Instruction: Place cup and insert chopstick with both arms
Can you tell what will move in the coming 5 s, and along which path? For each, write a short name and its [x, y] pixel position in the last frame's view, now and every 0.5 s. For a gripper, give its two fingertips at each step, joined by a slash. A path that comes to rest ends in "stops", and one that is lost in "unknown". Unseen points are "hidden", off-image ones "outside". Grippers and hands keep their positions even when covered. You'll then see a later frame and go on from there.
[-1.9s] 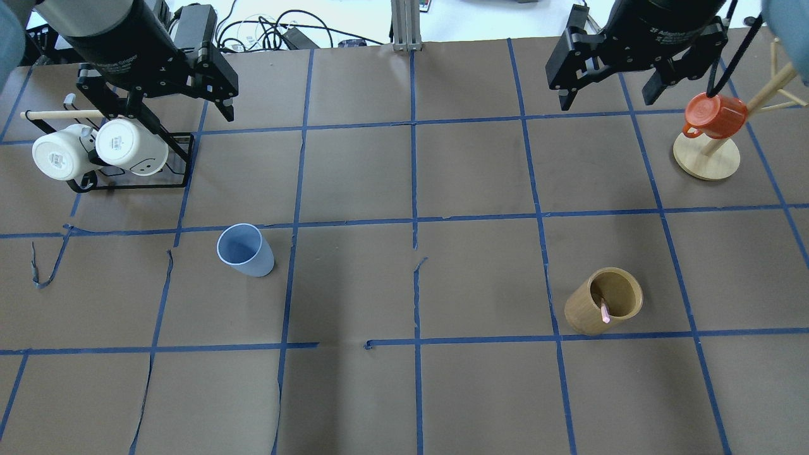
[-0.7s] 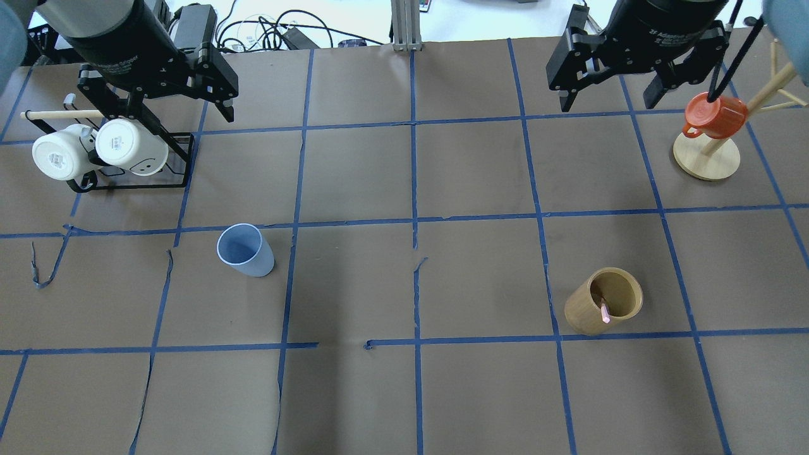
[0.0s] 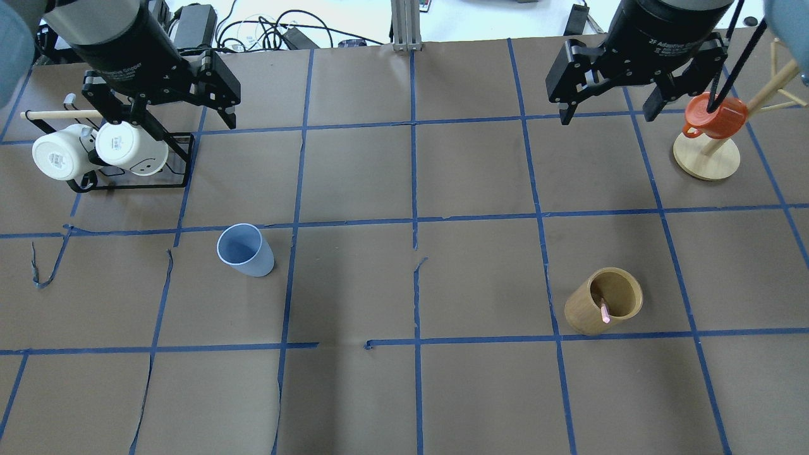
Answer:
light blue cup: [245, 250] [245, 250] [245, 250] [245, 250] [244, 239] [285, 199] [360, 167] [399, 163] [410, 161] stops
pink chopstick: [600, 307] [600, 307] [600, 307] [600, 307] [600, 307] [600, 307] [600, 307] [602, 311] [603, 307] [605, 295] [608, 282]
bamboo holder cup: [603, 301] [603, 301] [603, 301] [603, 301] [603, 301] [603, 301] [603, 301] [610, 304] [614, 302] [617, 295] [619, 288]
robot's left gripper: [164, 135]/[231, 125] [200, 187]/[258, 182] [234, 239]/[282, 236] [251, 247]/[278, 246] [262, 234]/[264, 234] [299, 194]/[301, 194] [377, 158]/[380, 157] [418, 163]/[420, 163] [419, 155]/[439, 155] [367, 127]/[415, 124] [280, 118]/[336, 115]
robot's right gripper: [566, 119]/[643, 116] [567, 122]/[643, 119] [569, 156]/[647, 156] [575, 234]/[652, 245] [568, 280]/[636, 302] [573, 302]/[636, 325] [589, 309]/[631, 326] [604, 318]/[611, 320] [604, 311]/[610, 313] [605, 299]/[611, 301] [609, 281]/[615, 284]

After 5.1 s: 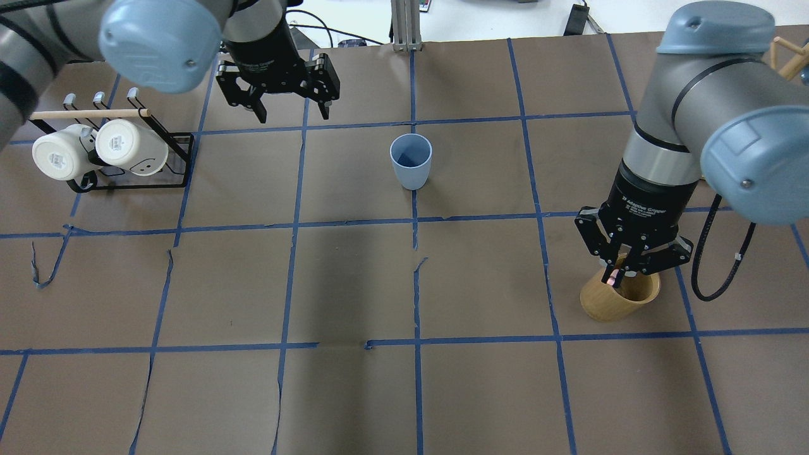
pink chopstick: [608, 281] [620, 238] [619, 205] [517, 151] [438, 107] [417, 101] [411, 117] [403, 129] [402, 140] [404, 149] [405, 160]
robot's left gripper: [266, 118]/[324, 114] [215, 149]/[279, 143] [189, 157]/[255, 149] [186, 154]/[252, 146] stops
robot's right gripper: [608, 279]/[614, 282] [614, 243]/[621, 246] [620, 203]/[628, 207] [526, 155]/[532, 159] [420, 88]/[425, 93] [406, 86]/[410, 90] [403, 104]/[406, 108] [391, 112]/[395, 116] [392, 128]/[396, 131] [394, 136]/[397, 140] [396, 146]/[399, 149]

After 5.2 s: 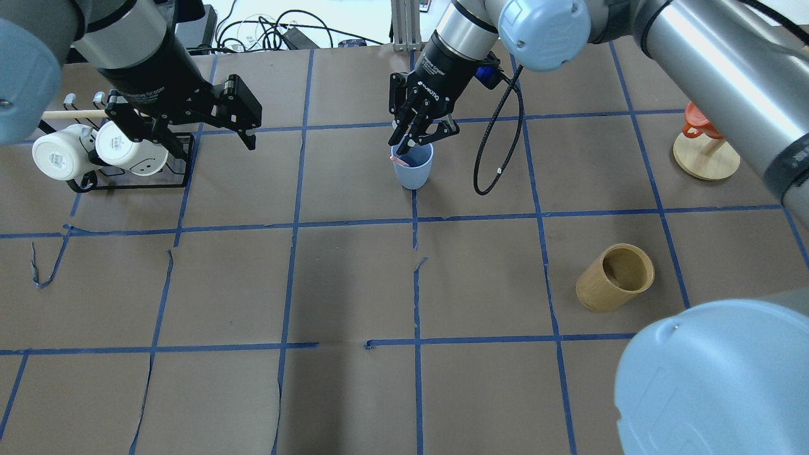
robot's right gripper: [395, 146]/[401, 152] [398, 120]/[419, 144] [434, 77]/[466, 102] [498, 57]/[554, 71] [541, 54]/[610, 51] [565, 51]/[634, 48] [569, 56]/[638, 48] [586, 81]/[659, 70] [583, 95]/[657, 89] [575, 94]/[649, 88] [568, 96]/[641, 89]

